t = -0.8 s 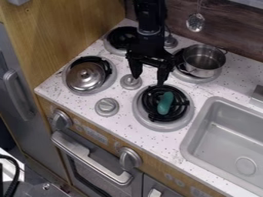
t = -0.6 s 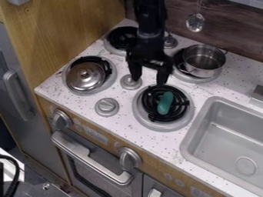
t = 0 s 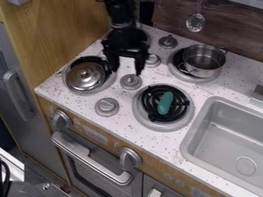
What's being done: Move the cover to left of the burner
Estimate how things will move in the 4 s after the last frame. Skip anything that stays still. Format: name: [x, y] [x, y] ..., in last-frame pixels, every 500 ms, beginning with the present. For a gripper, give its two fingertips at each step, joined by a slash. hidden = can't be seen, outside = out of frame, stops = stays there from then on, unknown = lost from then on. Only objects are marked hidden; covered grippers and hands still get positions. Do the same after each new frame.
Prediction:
silver pot lid: [85, 76] [85, 76] [85, 76] [85, 77] [83, 77] [105, 66] [127, 56] [127, 60] [128, 63]
black robot gripper: [115, 72]/[138, 75] [84, 62]/[107, 62] [68, 73]/[92, 67] [75, 79]/[92, 77] [79, 74]/[87, 74] [101, 63]/[109, 63] [122, 53]/[131, 53] [123, 58]/[132, 58] [124, 60]/[133, 60]

